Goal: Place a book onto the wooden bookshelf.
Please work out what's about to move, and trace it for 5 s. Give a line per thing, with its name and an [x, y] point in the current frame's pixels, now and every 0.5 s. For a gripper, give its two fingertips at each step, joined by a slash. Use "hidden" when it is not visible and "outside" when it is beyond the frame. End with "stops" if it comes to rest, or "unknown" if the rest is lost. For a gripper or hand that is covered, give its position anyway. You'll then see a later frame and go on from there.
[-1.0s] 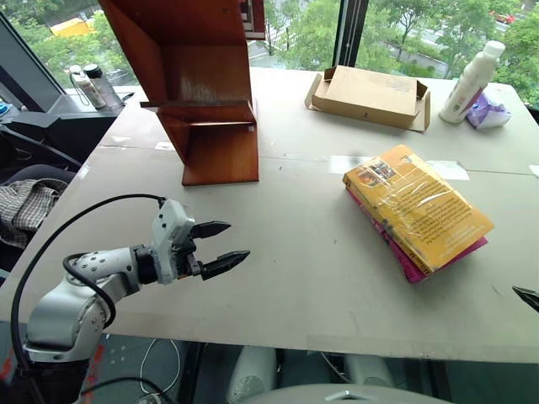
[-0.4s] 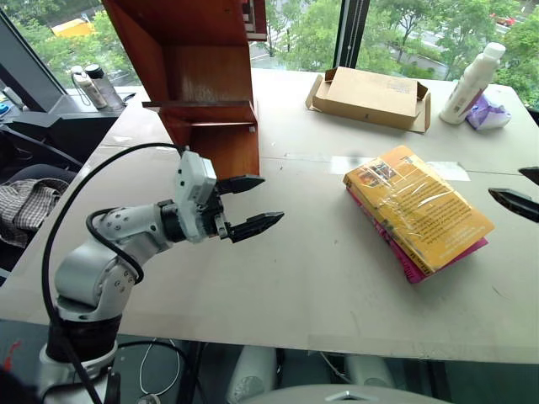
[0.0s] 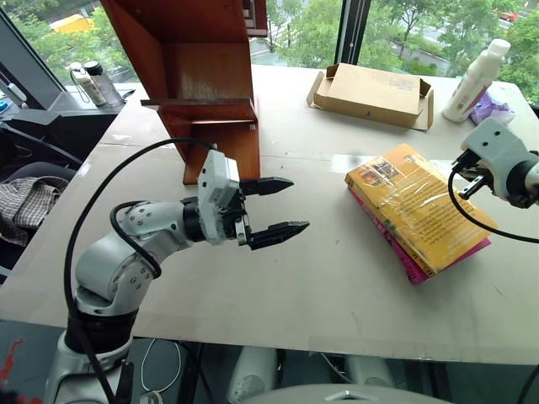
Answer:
yellow book: [415, 206] [409, 208] [375, 212] [363, 213] [351, 214] [350, 215] [350, 215] [350, 215] [347, 206] [329, 136] [339, 33]
pink book: [413, 219] [407, 219] [380, 221] [371, 221] stops
left gripper: [294, 183]/[310, 223] [300, 189]/[317, 229] [287, 206]/[304, 245] [260, 216]/[275, 253] [251, 218]/[267, 254] [248, 214]/[267, 242] [278, 215]/[272, 223] [307, 209]/[299, 225] [318, 209]/[311, 217] [299, 149]/[297, 155] [286, 24]/[292, 41]
right gripper: [459, 194]/[453, 175] [456, 212]/[450, 201] [416, 213]/[414, 207] [421, 201]/[423, 197] [389, 203]/[390, 198] [409, 195]/[416, 184] [469, 246]/[485, 197] [472, 256]/[480, 202] [459, 254]/[472, 203] [436, 216]/[451, 172] [443, 176]/[465, 136]

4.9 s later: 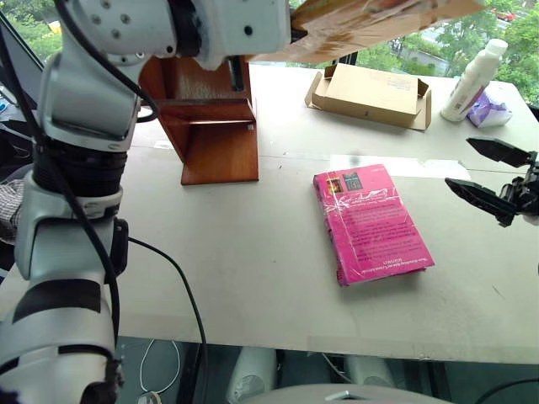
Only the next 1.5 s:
yellow book: [358, 25] [215, 80] [205, 91] [210, 86]
left gripper: [302, 19]/[308, 33] [187, 61]/[187, 91] [194, 74]/[194, 108] [205, 62]/[222, 109]
right gripper: [445, 179]/[466, 139] [435, 157]/[459, 115] [437, 161]/[460, 120] [440, 164]/[461, 124]

